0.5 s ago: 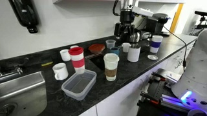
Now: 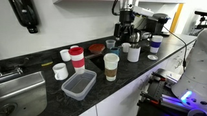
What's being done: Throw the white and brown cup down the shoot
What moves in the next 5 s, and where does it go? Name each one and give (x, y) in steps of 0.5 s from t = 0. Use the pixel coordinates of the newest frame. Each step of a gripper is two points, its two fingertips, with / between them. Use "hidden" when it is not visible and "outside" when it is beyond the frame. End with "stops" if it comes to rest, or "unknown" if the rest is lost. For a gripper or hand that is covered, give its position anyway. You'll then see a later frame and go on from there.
robot gripper: (117, 40)/(128, 41) (118, 43)/(129, 44) (119, 47)/(130, 47) (122, 53)/(131, 52) (121, 54)/(130, 52) (118, 61)/(127, 56) (117, 63)/(125, 57) (112, 65)/(117, 58) (111, 66)/(114, 58) (110, 67)/(113, 60) (109, 66)/(111, 58)

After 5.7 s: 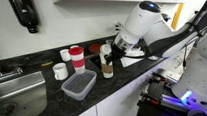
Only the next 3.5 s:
white cup with brown sleeve: (106, 61) (107, 54) (106, 45) (102, 47) (101, 53) (100, 64) hidden hidden
robot gripper: (107, 63)/(108, 56) (107, 56)/(108, 50) (106, 47)/(107, 42) (102, 47)/(104, 42) (101, 51)/(103, 46) (99, 53)/(103, 46) stops

